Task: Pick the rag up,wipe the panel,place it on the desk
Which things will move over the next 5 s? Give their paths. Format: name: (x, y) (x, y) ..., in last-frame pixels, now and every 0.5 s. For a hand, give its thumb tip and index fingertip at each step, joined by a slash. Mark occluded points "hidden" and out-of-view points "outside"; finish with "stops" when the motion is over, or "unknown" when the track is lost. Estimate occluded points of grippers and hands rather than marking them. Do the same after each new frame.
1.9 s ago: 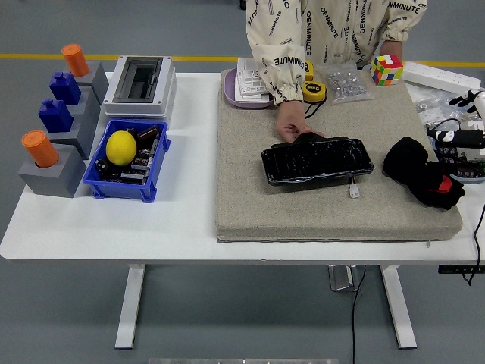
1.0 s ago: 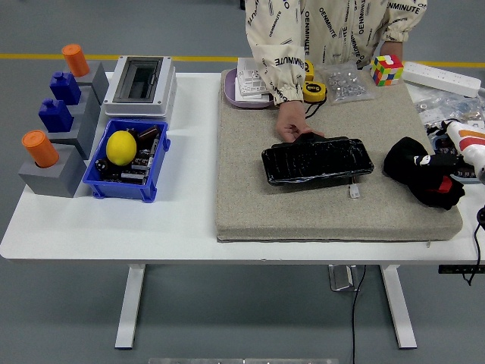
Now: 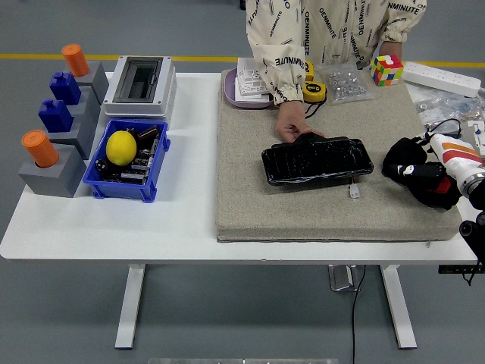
robot hand: (389, 168)/(411, 142) (390, 173)/(416, 147) (392, 177)/(418, 149) (388, 178)/(412, 146) (393, 164)/(417, 130) (397, 165)/(418, 134) (409, 180)/(427, 153) (410, 182)/(428, 155) (396, 175)/(420, 147) (394, 175)/(420, 147) (389, 175)/(413, 147)
human hand on the right: (381, 64)/(387, 71) (381, 64)/(387, 71) (381, 64)/(387, 71) (381, 64)/(387, 71) (383, 61)/(389, 68) (390, 49)/(383, 61) (382, 33)/(380, 36) (380, 51)/(386, 53) (385, 55)/(389, 61) (384, 59)/(389, 66) (383, 61)/(389, 68)

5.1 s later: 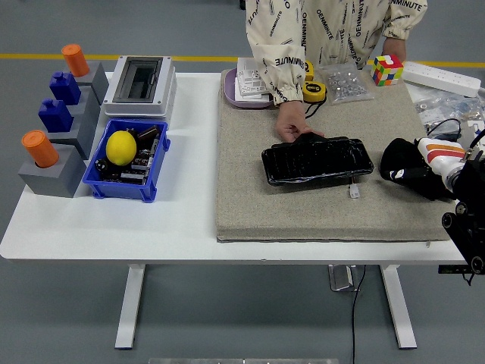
black rag with red tag: (418, 170) (419, 171) (422, 173) (430, 170) (437, 157) (426, 149) (400, 150) (378, 151) (355, 151) (318, 154) (284, 158)
robot hand: (387, 175)/(411, 147) (394, 180)/(415, 149) (400, 180)/(419, 149) (409, 174)/(429, 143) (417, 163)/(436, 130) (407, 157)/(425, 122) (379, 160)/(395, 124) (359, 162)/(372, 125) (337, 164)/(347, 127) (301, 168)/(307, 130) (268, 173)/(270, 132)

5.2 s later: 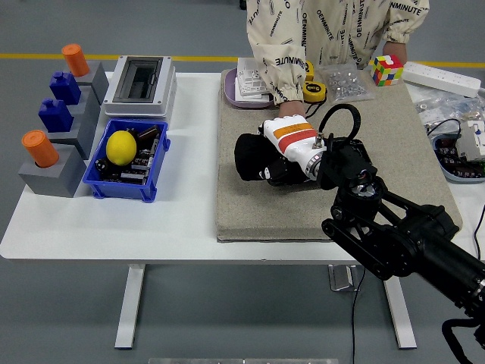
black rag with red tag: (273, 159) (319, 155) (389, 154) (389, 153) (355, 150) (308, 151) (272, 154) (308, 155) (354, 152) (391, 155) (392, 154)
robot hand: (257, 176)/(258, 133) (303, 170)/(308, 131) (367, 165)/(378, 129) (370, 166)/(379, 128) (340, 166)/(344, 127) (294, 168)/(295, 126) (259, 171)/(258, 128) (293, 170)/(296, 130) (335, 165)/(346, 127) (371, 165)/(385, 128) (373, 167)/(383, 130)

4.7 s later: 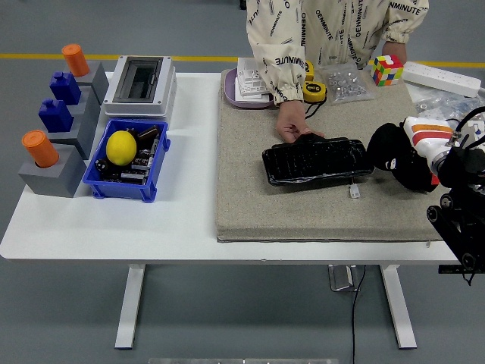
black rag with red tag: (403, 157) (384, 152) (336, 154) (293, 160) (288, 159) (323, 157) (377, 162) (407, 163) (427, 161) (426, 162) (426, 168)
robot hand: (383, 166)/(398, 130) (367, 167)/(373, 130) (320, 171)/(321, 131) (280, 178)/(274, 137) (275, 176)/(269, 135) (305, 173)/(308, 135) (358, 173)/(367, 139) (389, 171)/(401, 136) (409, 168)/(424, 132) (408, 168)/(424, 133) (407, 175)/(423, 140)

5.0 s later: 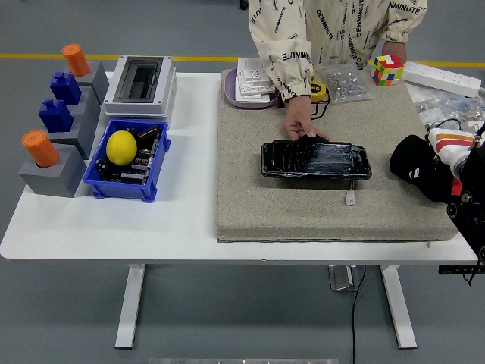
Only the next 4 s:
robot hand: (407, 175)/(423, 140) (396, 170)/(419, 140) (400, 160)/(421, 131) (409, 134)/(434, 104) (423, 105)/(454, 73) (440, 95)/(475, 61) (454, 90)/(483, 58) (465, 84)/(483, 56) (465, 83)/(483, 56)
human hand on the left: (312, 136)/(330, 140) (307, 136)/(329, 140) (311, 136)/(330, 141) (305, 136)/(327, 138) (300, 136)/(318, 129) (301, 135)/(312, 132) (307, 136)/(304, 138) (312, 134)/(303, 139) (312, 133)/(305, 139)
human hand on the right: (383, 64)/(389, 71) (383, 64)/(389, 71) (383, 64)/(389, 71) (383, 64)/(388, 71) (381, 64)/(387, 71) (370, 61)/(377, 64) (361, 64)/(368, 65) (371, 59)/(366, 61) (366, 55)/(365, 65)

